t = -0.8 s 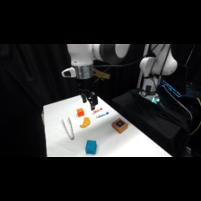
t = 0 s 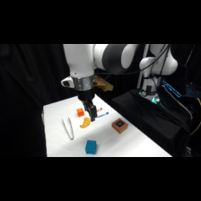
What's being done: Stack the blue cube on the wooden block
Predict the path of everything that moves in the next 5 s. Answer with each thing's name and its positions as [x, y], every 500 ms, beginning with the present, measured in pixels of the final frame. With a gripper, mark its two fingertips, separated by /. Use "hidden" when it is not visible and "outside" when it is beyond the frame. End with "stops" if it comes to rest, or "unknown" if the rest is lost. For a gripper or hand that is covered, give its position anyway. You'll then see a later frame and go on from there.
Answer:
blue cube: [91, 147] [91, 147] [91, 147] [91, 147] [91, 147] [91, 147] [91, 147] [92, 146] [94, 143] [99, 133] [106, 124]
gripper: [87, 110]/[93, 120] [83, 119]/[84, 133] [84, 125]/[82, 140] [88, 132]/[87, 147] [92, 136]/[91, 152] [94, 140]/[92, 155] [93, 141]/[91, 155] [92, 143]/[91, 151] [95, 139]/[95, 148] [99, 130]/[100, 137] [106, 121]/[108, 127]

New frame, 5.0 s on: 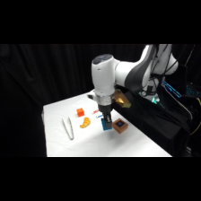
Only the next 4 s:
blue cube: [106, 124] [111, 121] [116, 117] [119, 118] [121, 120] [122, 121] stops
gripper: [106, 121]/[108, 127] [110, 115]/[112, 121] [114, 114]/[117, 120] [118, 115]/[121, 120] [120, 116]/[123, 121] [120, 119]/[123, 123] [120, 119]/[124, 124] [118, 116]/[125, 124] [115, 112]/[124, 121]

